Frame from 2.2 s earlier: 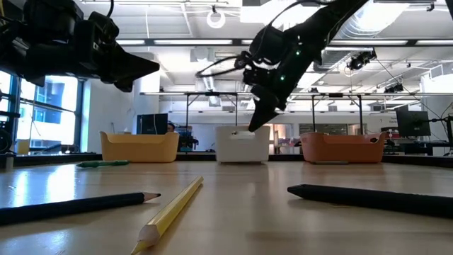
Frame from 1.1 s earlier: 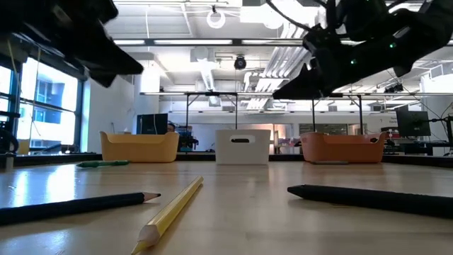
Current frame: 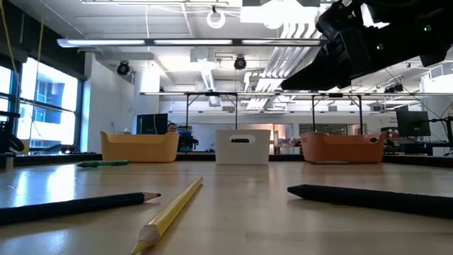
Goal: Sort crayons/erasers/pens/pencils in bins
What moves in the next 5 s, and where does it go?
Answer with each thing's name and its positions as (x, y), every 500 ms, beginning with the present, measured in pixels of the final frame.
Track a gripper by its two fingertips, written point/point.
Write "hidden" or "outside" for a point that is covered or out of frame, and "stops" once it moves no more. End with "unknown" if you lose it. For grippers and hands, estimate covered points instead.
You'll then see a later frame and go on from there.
black pencil: (75, 206) (77, 203) (67, 199) (64, 198) (65, 199) (67, 200) (68, 200) (69, 200) (76, 216) (79, 214) (77, 200)
yellow pencil: (170, 213) (170, 213) (170, 213) (170, 213) (170, 213) (170, 213) (170, 213) (170, 213) (187, 215) (224, 211) (234, 210)
robot's right gripper: (281, 87)/(281, 87) (287, 82)/(287, 82) (292, 76)/(292, 76) (292, 76)/(292, 76) (293, 76)/(293, 76) (293, 76)/(293, 76) (293, 75)/(293, 75) (293, 75)/(293, 75) stops

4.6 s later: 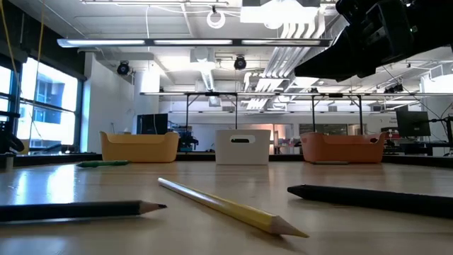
black pencil: (79, 210) (76, 197) (74, 206) (74, 206) (74, 206) (74, 206) (75, 208) (76, 209) (80, 209) (83, 208) (85, 206)
robot's right gripper: (295, 73)/(295, 73) (295, 72)/(295, 72) (303, 59)/(303, 59) (306, 53)/(306, 53) (306, 53)/(306, 53) (306, 52)/(306, 52) (304, 46)/(304, 46) (268, 47)/(267, 49) (175, 130)/(178, 137) (146, 219)/(154, 208) (158, 219)/(158, 218)

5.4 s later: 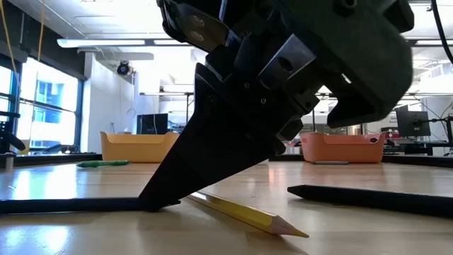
black pencil: (86, 205) (76, 153) (81, 104) (84, 67) (89, 62) (99, 52) (111, 13) hidden hidden hidden hidden
robot's left gripper: outside outside outside outside outside outside (88, 62)/(88, 62) outside outside outside outside
robot's right gripper: (152, 215)/(153, 215) (129, 159)/(130, 159) (148, 76)/(149, 76) (150, 74)/(150, 75) (152, 72)/(152, 72) outside/(195, 2) (264, 31)/(263, 32) outside outside outside outside

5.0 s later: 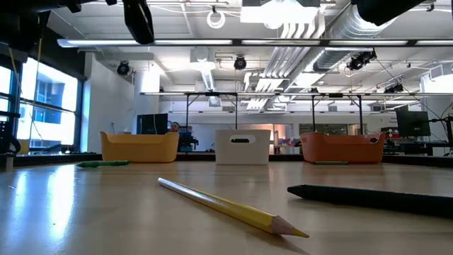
black pencil: hidden hidden hidden (271, 19) (316, 91) (331, 127) hidden hidden hidden hidden hidden
robot's left gripper: outside outside outside (169, 8)/(167, 4) (162, 42)/(162, 41) (168, 36)/(168, 36) (167, 47)/(167, 47) (167, 49)/(167, 49) (166, 54)/(166, 54) (166, 63)/(166, 63) (161, 67)/(161, 67)
robot's right gripper: outside outside outside outside (305, 86)/(305, 86) (319, 125)/(319, 125) (329, 137)/(329, 137) (334, 150)/(334, 150) (336, 153)/(335, 151) (331, 125)/(331, 123) (293, 89)/(293, 89)

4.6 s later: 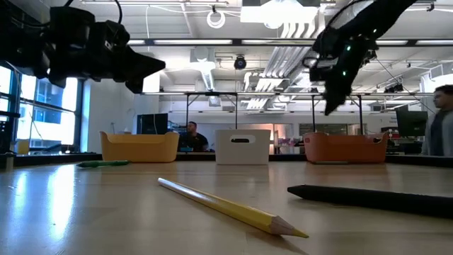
gray crayon: (330, 163) (330, 163) (330, 163) (330, 163) (330, 163) (329, 163) (327, 163) (320, 153) (274, 82) hidden hidden
robot's left gripper: (164, 64)/(164, 64) (161, 68)/(161, 68) (158, 60)/(158, 60) (158, 58)/(158, 58) (158, 58)/(158, 58) (158, 58)/(158, 58) (157, 61)/(157, 60) (162, 61)/(161, 60) (167, 50)/(162, 41) (185, 10)/outside outside
robot's right gripper: (326, 116)/(326, 116) (292, 88)/(292, 88) (302, 110)/(302, 110) (335, 138)/(335, 138) (341, 156)/(342, 155) (339, 166)/(342, 164) (343, 168)/(344, 168) (336, 162)/(337, 162) (281, 100)/(282, 101) (248, 22)/(248, 24) outside

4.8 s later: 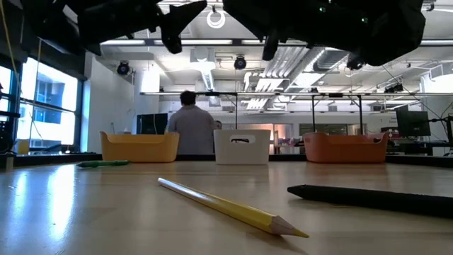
gray crayon: hidden hidden hidden hidden hidden (185, 33) (161, 93) (155, 125) hidden hidden hidden
robot's left gripper: (205, 1)/outside outside outside outside outside (192, 21)/(192, 21) (162, 90)/(162, 90) (156, 136)/(156, 136) (155, 145)/(155, 145) (154, 144)/(156, 145) (165, 116)/(165, 116)
robot's right gripper: (225, 2)/(225, 4) outside outside outside/(221, 1) (219, 13)/(225, 28) (250, 57)/(251, 57) (258, 74)/(258, 74) stops

